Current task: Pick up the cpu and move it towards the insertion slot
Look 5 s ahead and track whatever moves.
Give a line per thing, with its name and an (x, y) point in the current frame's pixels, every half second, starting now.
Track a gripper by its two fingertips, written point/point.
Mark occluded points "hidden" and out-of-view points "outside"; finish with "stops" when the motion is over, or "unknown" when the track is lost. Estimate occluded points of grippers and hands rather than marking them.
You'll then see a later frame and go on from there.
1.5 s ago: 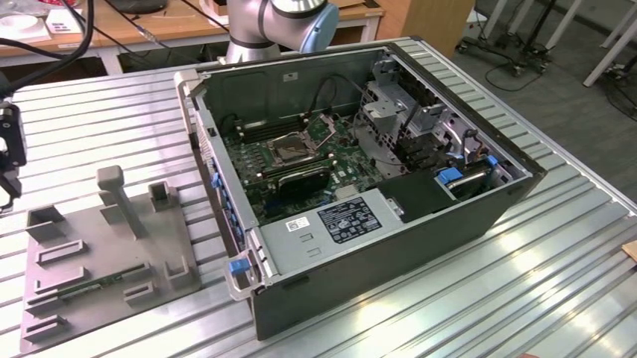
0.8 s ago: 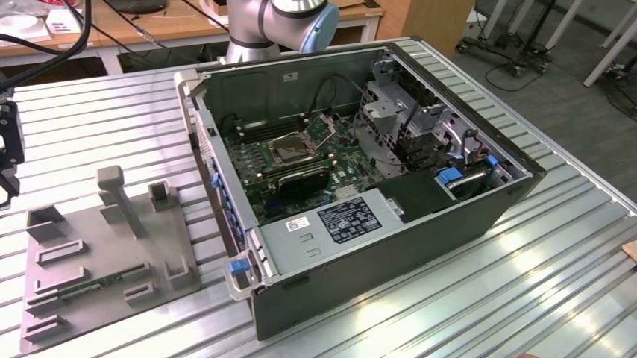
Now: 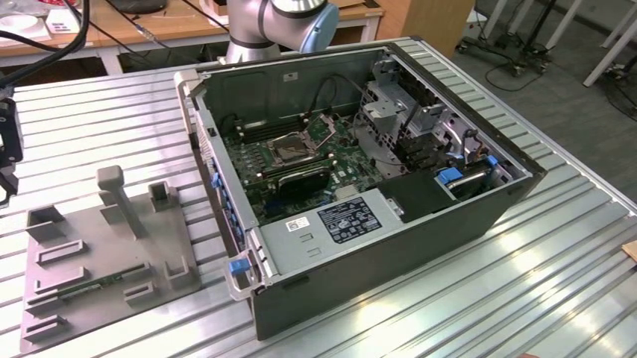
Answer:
black two-finger gripper: (0, 210)/(7, 199) (0, 208)/(6, 197) (0, 207)/(5, 196) (0, 206)/(6, 195) (0, 206)/(8, 195) (0, 206)/(12, 195) (0, 205)/(16, 194) (0, 205)/(20, 194) (0, 204)/(25, 193) (0, 202)/(28, 191) (0, 202)/(30, 191)

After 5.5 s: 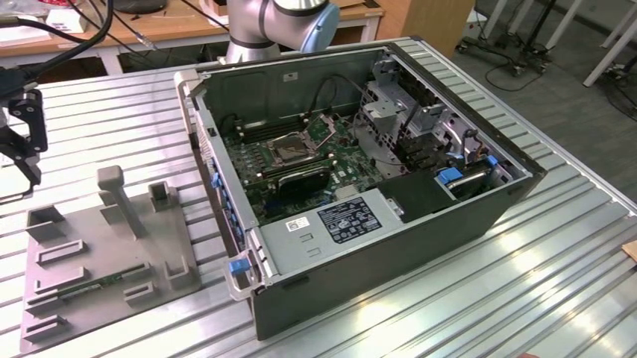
silver square CPU: (6, 190) (9, 189) (11, 188) (12, 187) (13, 187) (13, 187) (17, 186) (20, 185) (21, 183) (18, 180) (17, 178)
black two-finger gripper: (0, 201)/(32, 190) (0, 200)/(34, 189) (0, 199)/(36, 188) (0, 198)/(38, 187) (0, 198)/(39, 187) (0, 198)/(39, 187) (0, 197)/(43, 186) (0, 196)/(46, 186) (0, 194)/(47, 184) (0, 191)/(44, 181) (0, 189)/(43, 179)

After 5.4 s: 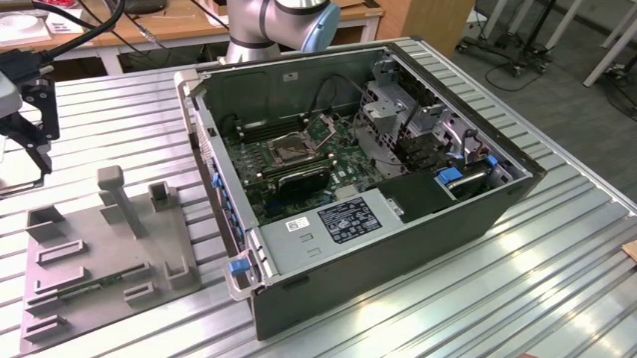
silver square CPU: (17, 177) (20, 176) (26, 175) (35, 173) (43, 171) (52, 169) (62, 166) (71, 164) (79, 162) (87, 160) (93, 158)
black two-finger gripper: (0, 188)/(43, 178) (0, 187)/(46, 177) (4, 186)/(52, 176) (14, 184)/(61, 174) (22, 182)/(69, 172) (32, 180)/(78, 170) (43, 177)/(88, 167) (52, 175)/(96, 165) (61, 173)/(105, 163) (69, 172)/(112, 161) (75, 170)/(118, 160)

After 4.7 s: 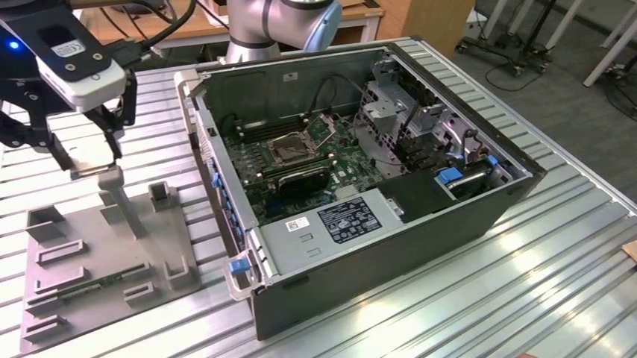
silver square CPU: (90, 159) (94, 158) (97, 157) (99, 156) (105, 155) (113, 153) (121, 151) (130, 149) (138, 148) stops
black two-finger gripper: (72, 171)/(114, 160) (76, 170)/(119, 160) (79, 169)/(122, 159) (81, 168)/(124, 158) (88, 167)/(130, 157) (95, 165)/(137, 155) (104, 163)/(145, 153) (113, 161)/(153, 151) (122, 159)/(161, 150) stops

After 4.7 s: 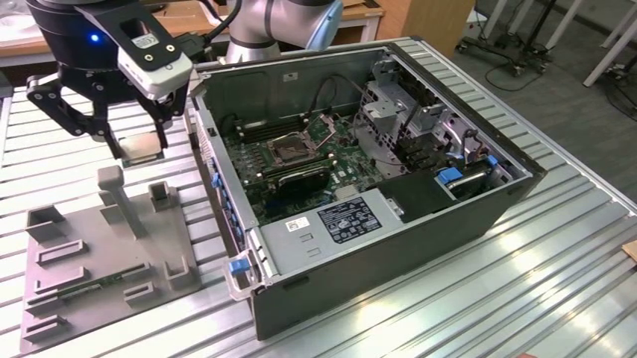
silver square CPU: (140, 147) (142, 147) (143, 146) (143, 146) (146, 146) (148, 145) (150, 145) (151, 145) stops
black two-finger gripper: (124, 159)/(163, 149) (126, 158)/(164, 149) (127, 158)/(166, 148) (127, 158)/(166, 148) (130, 158)/(169, 148) (132, 157)/(171, 147) (134, 157)/(173, 147) (135, 157)/(174, 147) stops

